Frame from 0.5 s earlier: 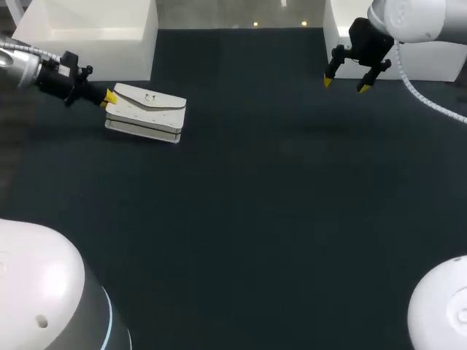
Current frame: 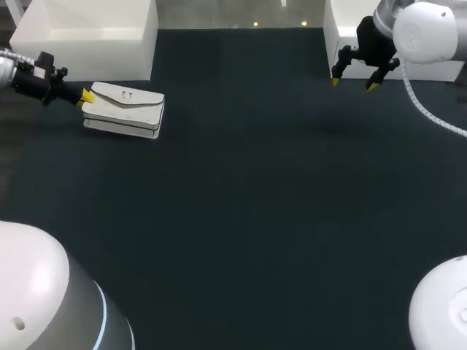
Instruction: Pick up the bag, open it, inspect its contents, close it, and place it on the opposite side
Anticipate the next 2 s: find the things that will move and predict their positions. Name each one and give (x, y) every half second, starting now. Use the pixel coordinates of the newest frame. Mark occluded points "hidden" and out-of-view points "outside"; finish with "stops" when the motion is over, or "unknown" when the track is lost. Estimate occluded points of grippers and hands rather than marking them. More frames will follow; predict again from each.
white handbag: (123, 110) (104, 104) (90, 102) (79, 100) (81, 102)
robot's left gripper: (88, 99) (68, 95) (55, 94) (40, 94) (42, 92)

